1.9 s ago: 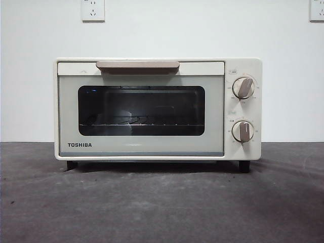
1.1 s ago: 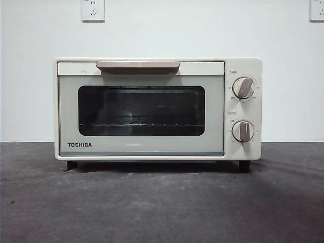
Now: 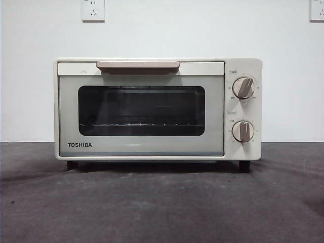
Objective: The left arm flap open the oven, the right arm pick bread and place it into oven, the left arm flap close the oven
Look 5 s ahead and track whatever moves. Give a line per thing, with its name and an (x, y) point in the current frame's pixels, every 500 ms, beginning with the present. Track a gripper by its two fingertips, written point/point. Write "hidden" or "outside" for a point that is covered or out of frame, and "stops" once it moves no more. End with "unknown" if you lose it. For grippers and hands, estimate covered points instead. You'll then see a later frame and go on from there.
left gripper: outside outside outside outside outside outside outside outside (95, 15)/(100, 11) (121, 60)/(126, 57) (124, 63)/(129, 61)

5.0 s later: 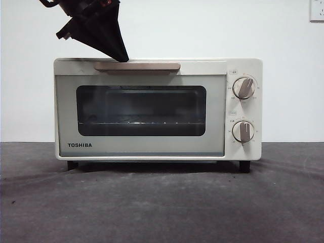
oven door with window and brown handle: (141, 108) (138, 111) (136, 122) (133, 143) (133, 170) stops
golden bread roll: hidden hidden hidden hidden hidden hidden (224, 55) (175, 101) (175, 106) (174, 107) (171, 115)
left gripper: (124, 62)/(128, 60) (138, 83)/(143, 80) (143, 112)/(148, 107) (118, 149)/(124, 144) (114, 152)/(120, 148) outside outside outside outside outside outside
right gripper: outside outside outside outside outside outside (211, 46)/(224, 55) (172, 91)/(182, 99) (172, 98)/(184, 106) (168, 98)/(189, 111) (157, 98)/(194, 115)

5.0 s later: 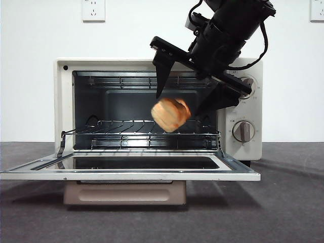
oven door with window and brown handle: (133, 172) (133, 172) (133, 172) (133, 172) (133, 172) (133, 172) (133, 172) (133, 172) (133, 171) (134, 154) (138, 124)
golden bread roll: (171, 115) (166, 117) (165, 117) (163, 117) (162, 117) (161, 117) (161, 117) (161, 117) (162, 117) (163, 114) (163, 108)
left gripper: outside outside outside outside (31, 52)/(35, 48) (12, 101)/(16, 96) outside outside (2, 197)/(6, 193) (17, 184)/(21, 180) (47, 146)/(51, 142)
right gripper: (157, 98)/(194, 115) (156, 98)/(194, 115) (148, 61)/(185, 87) (192, 10)/(228, 37) outside outside outside outside outside outside outside

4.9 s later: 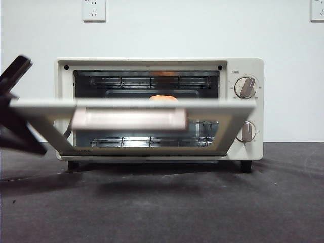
oven door with window and brown handle: (137, 126) (140, 116) (142, 109) stops
left gripper: (42, 155)/(47, 151) (66, 109)/(69, 105) (81, 60)/(83, 56) (67, 11)/(69, 7) outside outside outside outside outside outside outside

